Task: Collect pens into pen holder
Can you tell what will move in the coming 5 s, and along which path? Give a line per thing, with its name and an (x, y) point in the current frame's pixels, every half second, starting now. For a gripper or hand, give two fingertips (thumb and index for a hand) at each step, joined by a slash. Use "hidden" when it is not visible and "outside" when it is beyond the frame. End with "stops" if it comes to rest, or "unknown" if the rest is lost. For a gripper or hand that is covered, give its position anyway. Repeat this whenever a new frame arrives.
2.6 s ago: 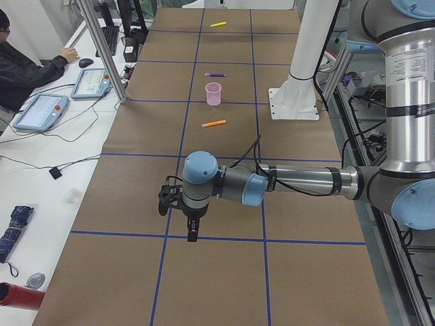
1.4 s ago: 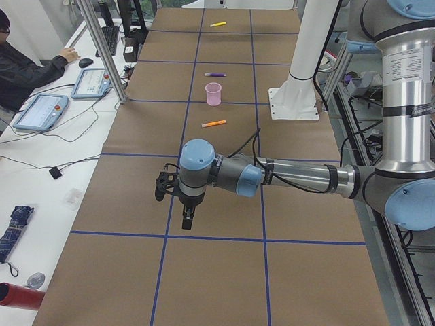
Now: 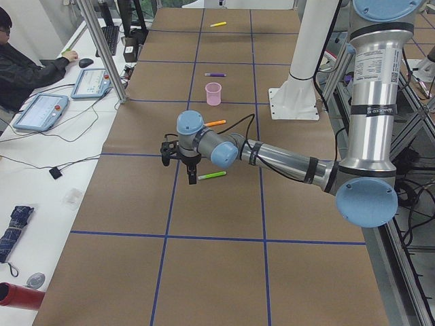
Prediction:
green pen: (212, 175) (212, 175) (212, 175) (212, 175) (212, 175) (212, 175) (206, 162) (195, 138) (186, 118) (180, 104) (175, 94)
robot's left gripper: (192, 184)/(191, 164) (200, 175)/(197, 159) (206, 177)/(203, 163) (205, 182)/(202, 168) (205, 182)/(203, 171) (205, 180)/(204, 175) (205, 176)/(204, 173) (194, 149)/(194, 147) (175, 114)/(176, 111) (168, 97)/(169, 94) (167, 93)/(168, 91)
robot's right gripper: (221, 6)/(222, 1) (221, 9)/(222, 4) (220, 10)/(222, 5) (220, 10)/(221, 6) (219, 10)/(220, 6) (219, 10)/(220, 6) (219, 10)/(220, 6) (218, 10)/(218, 6) (216, 13)/(215, 8) (214, 16)/(212, 12) (215, 21)/(212, 16)

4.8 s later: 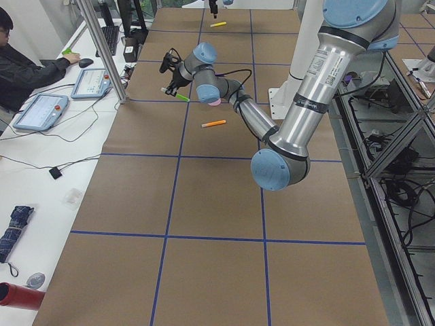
green pen: (175, 94) (175, 94) (175, 95) (174, 95) (174, 95) (174, 95) (174, 95) (174, 95) (183, 86) (193, 77) (201, 72)
yellow pen: (218, 24) (218, 24) (218, 24) (218, 24) (218, 24) (218, 24) (218, 24) (218, 24) (211, 20) (204, 15) (198, 11)
person's hand: (73, 54)/(80, 59) (73, 54)/(80, 59) (74, 53)/(81, 57) (76, 51)/(82, 56) (78, 50)/(84, 54) (78, 48)/(84, 52) (74, 47)/(81, 51) (70, 45)/(78, 49) stops
robot's left gripper: (167, 94)/(168, 91) (166, 93)/(167, 90) (166, 94)/(167, 91) (166, 95)/(167, 92) (166, 95)/(167, 92) (166, 95)/(167, 92) (166, 94)/(167, 92) (166, 95)/(167, 92) (166, 88)/(168, 85) (185, 73)/(186, 70) (194, 69)/(196, 66)
robot's right gripper: (215, 19)/(212, 14) (216, 23)/(212, 18) (216, 26)/(213, 21) (216, 27)/(214, 24) (216, 27)/(214, 25) (216, 27)/(214, 25) (216, 27)/(214, 25) (215, 27)/(214, 26) (208, 24)/(208, 23) (200, 16)/(199, 16) (195, 13)/(195, 13)

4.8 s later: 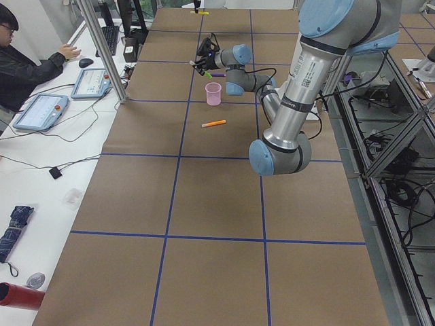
green pen: (200, 70) (204, 77) (205, 83) (207, 89) (210, 92) (212, 95) hidden hidden hidden hidden hidden
yellow pen: (199, 12) (197, 10) (196, 10) (196, 9) (195, 8) (194, 7) (191, 11) (188, 19) (188, 27) (190, 34) (191, 40)
robot's left gripper: (194, 67)/(195, 65) (196, 74)/(198, 71) (200, 80)/(201, 77) (199, 84)/(200, 81) (198, 83)/(202, 75) (197, 80)/(203, 66) (194, 92)/(197, 77) (202, 106)/(202, 94) (208, 118)/(205, 107) (206, 125)/(202, 114) (209, 128)/(206, 118)
robot's right gripper: (196, 14)/(196, 14) (193, 11)/(193, 11) (193, 11)/(192, 10) (193, 11)/(192, 10) (192, 9)/(192, 9) (190, 7)/(190, 6) (187, 6)/(186, 6) (184, 14)/(183, 14) (185, 30)/(184, 30) (187, 37)/(186, 37) (188, 39)/(187, 38)

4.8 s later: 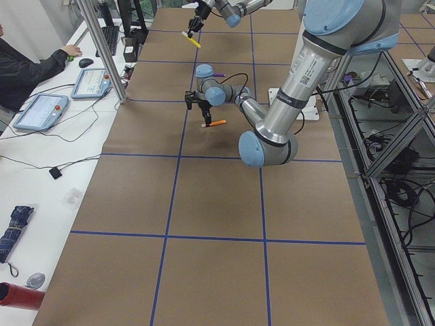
orange pen: (213, 124) (213, 124) (213, 123) (213, 119) (213, 115) (200, 101) (195, 101) (192, 102) (190, 103) (190, 100) (190, 98)
yellow pen: (191, 39) (191, 40) (191, 40) (191, 40) (192, 41) (193, 51) hidden hidden hidden hidden hidden
robot's left gripper: (208, 127)/(205, 117) (211, 128)/(209, 120) (211, 128)/(210, 123) (211, 126)/(210, 124) (211, 118)/(210, 116) (196, 103)/(196, 101) (189, 101)/(189, 98) (186, 105)/(186, 102) stops
robot's right gripper: (188, 38)/(187, 38) (188, 39)/(187, 39) (188, 39)/(187, 39) (188, 39)/(187, 39) (188, 40)/(187, 40) (190, 49)/(189, 49) (196, 63)/(195, 62) (201, 74)/(200, 73) (204, 78)/(203, 78) (205, 81)/(204, 80) (206, 81)/(202, 77)

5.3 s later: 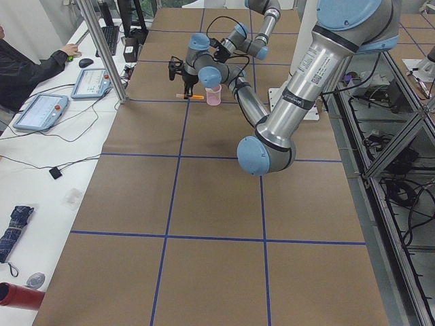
orange pen: (190, 96) (194, 85) (198, 74) (201, 66) (202, 75) (205, 76) (207, 77) (208, 79) (208, 81) (209, 85) (211, 90)
person's hand: (75, 45)/(82, 52) (50, 42)/(53, 46) (25, 39)/(24, 40) (4, 37)/(0, 35) (4, 37)/(0, 35) (4, 34)/(0, 30) stops
robot's left gripper: (186, 99)/(186, 97) (181, 76)/(182, 73) (189, 66)/(190, 63) (197, 66)/(198, 64) (196, 75)/(197, 73) (202, 74)/(203, 72) (203, 75)/(204, 72) (203, 77)/(204, 74) (203, 78)/(205, 76) (203, 79)/(206, 74) (203, 74)/(210, 61)
robot's right gripper: (207, 80)/(201, 75) (201, 76)/(196, 71) (196, 63)/(196, 57) (197, 61)/(199, 54) (198, 61)/(200, 54) (201, 64)/(202, 57) (204, 70)/(205, 63) (204, 73)/(205, 65) stops

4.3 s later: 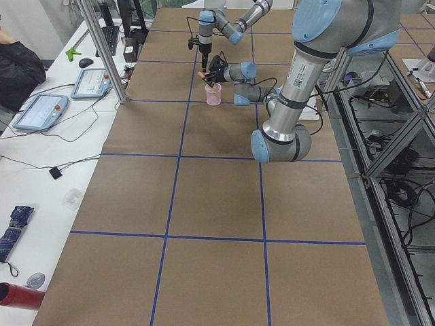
orange pen: (208, 82) (210, 87) (212, 91) stops
robot's left gripper: (203, 79)/(205, 77) (203, 77)/(209, 66) (200, 72)/(207, 59) (192, 75)/(198, 61) (184, 84)/(189, 71) (181, 87)/(186, 73) stops
robot's right gripper: (204, 73)/(205, 65) (204, 73)/(205, 65) (206, 75)/(207, 67) (206, 77)/(208, 69) (208, 77)/(209, 69) (209, 78)/(210, 70) (210, 79)/(211, 72) stops

